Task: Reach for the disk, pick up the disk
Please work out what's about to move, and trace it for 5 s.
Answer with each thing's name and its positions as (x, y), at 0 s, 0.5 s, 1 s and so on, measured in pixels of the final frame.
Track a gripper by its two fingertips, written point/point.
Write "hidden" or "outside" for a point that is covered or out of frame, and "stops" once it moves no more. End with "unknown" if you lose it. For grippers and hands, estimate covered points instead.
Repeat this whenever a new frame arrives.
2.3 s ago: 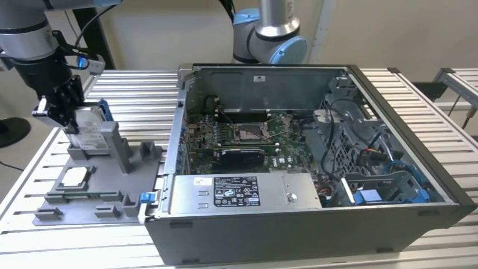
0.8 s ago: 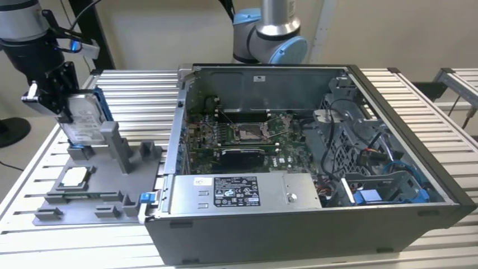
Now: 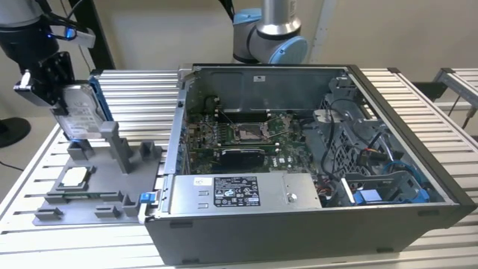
hard disk in blue caddy: (84, 111) (81, 106) (78, 99) (75, 92) (72, 85) (68, 78) (64, 70) (60, 63) (58, 58) (55, 53) (53, 49)
gripper: (66, 110)/(66, 110) (63, 104)/(63, 104) (59, 97)/(59, 97) (56, 90)/(56, 90) (52, 84)/(52, 84) (48, 76)/(48, 76) (44, 69)/(44, 69) (39, 61)/(39, 61) (37, 56)/(37, 56) (35, 52)/(35, 52) (32, 49)/(32, 49)

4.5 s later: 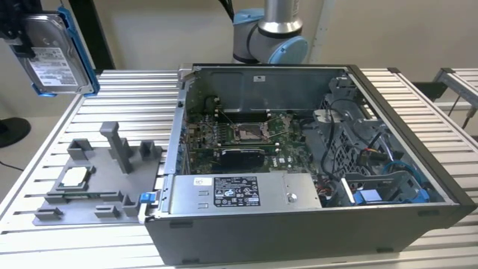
hard disk in blue caddy: (55, 53) (53, 49) (51, 45) (48, 39) (45, 33) (42, 27) (43, 25) (44, 25) (46, 25) (50, 25) (53, 25)
gripper: (35, 52)/(35, 52) (32, 49)/(32, 49) (30, 44)/(30, 44) (27, 38)/(27, 38) (23, 31)/(23, 31) (19, 24)/(19, 24) (19, 23)/(19, 23) (19, 23)/(19, 23) (23, 23)/(23, 23) (28, 23)/(28, 23) (32, 23)/(32, 23)

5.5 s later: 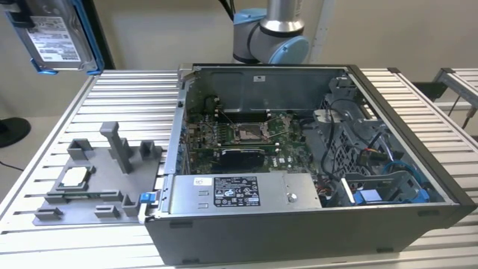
hard disk in blue caddy: (57, 25) (59, 25) (61, 25) (64, 25) (67, 25) (73, 25) (78, 25) (84, 25) (90, 25) (95, 25) (100, 25)
gripper: (36, 23)/(36, 23) (38, 23)/(38, 23) (40, 23)/(40, 23) (42, 23)/(42, 23) (47, 23)/(47, 23) (54, 23)/(54, 23) (60, 23)/(60, 23) (66, 23)/(66, 23) (72, 23)/(72, 23) (78, 23)/(78, 23) (83, 23)/(83, 23)

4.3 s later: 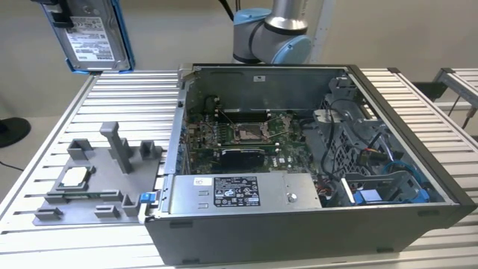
hard disk in blue caddy: (93, 25) (98, 25) (103, 25) (108, 25) (113, 25) (118, 25) (124, 25) (130, 25) (135, 25) (142, 25) (149, 25)
gripper: (75, 23)/(75, 23) (81, 23)/(81, 23) (87, 23)/(87, 23) (92, 23)/(92, 23) (97, 23)/(97, 23) (103, 23)/(103, 23) (109, 23)/(109, 23) (114, 23)/(114, 23) (121, 23)/(121, 23) (128, 23)/(128, 23) (135, 23)/(135, 23)

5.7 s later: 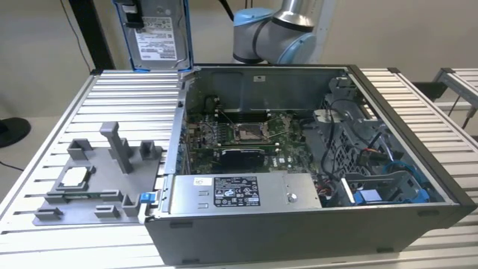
hard disk in blue caddy: (158, 25) (164, 25) (170, 25) (176, 25) (183, 25) (189, 25) (195, 25) (202, 25) (212, 25) (218, 25) (226, 25)
gripper: (146, 23)/(146, 23) (153, 23)/(153, 23) (160, 23)/(160, 23) (167, 23)/(167, 23) (174, 23)/(174, 23) (181, 23)/(181, 23) (187, 23)/(187, 23) (194, 23)/(194, 23) (202, 23)/(202, 23) (210, 23)/(210, 23) (217, 23)/(217, 23)

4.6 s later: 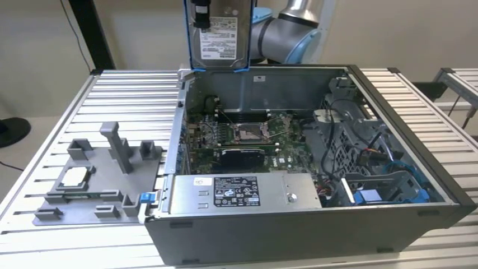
hard disk in blue caddy: (220, 25) (228, 25) (235, 25) (242, 25) (249, 25) (258, 25) (265, 25) (272, 25) (279, 25) (286, 25) (292, 25)
gripper: (211, 23)/(211, 23) (219, 23)/(219, 23) (227, 24)/(227, 24) (234, 24)/(234, 24) (241, 24)/(241, 24) (249, 24)/(249, 24) (256, 24)/(256, 24) (263, 24)/(263, 24) (270, 24)/(270, 24) (277, 24)/(277, 24) (283, 24)/(283, 24)

